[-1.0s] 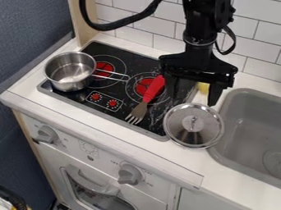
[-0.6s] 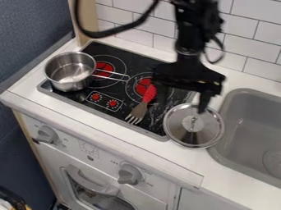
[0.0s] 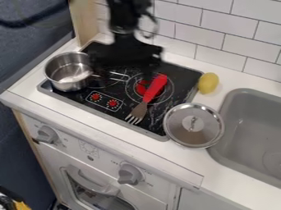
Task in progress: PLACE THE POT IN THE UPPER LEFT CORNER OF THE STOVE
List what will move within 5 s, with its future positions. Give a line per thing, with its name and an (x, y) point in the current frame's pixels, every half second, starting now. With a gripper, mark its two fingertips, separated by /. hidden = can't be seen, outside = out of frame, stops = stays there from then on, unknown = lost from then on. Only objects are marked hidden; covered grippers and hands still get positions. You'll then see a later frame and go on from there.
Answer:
small steel pot: (72, 72) (72, 72) (72, 72) (72, 72) (73, 73) (78, 75) (84, 67) (91, 58) (98, 48) (100, 46) (101, 46)
black robot gripper: (103, 87)/(148, 84) (67, 86)/(103, 75) (40, 87)/(71, 73) (35, 94)/(63, 79) (47, 98)/(68, 84) (57, 95)/(64, 89) (66, 86)/(70, 81) (74, 75)/(78, 71) (83, 65)/(87, 61) (86, 64)/(89, 60) (86, 65)/(94, 56)

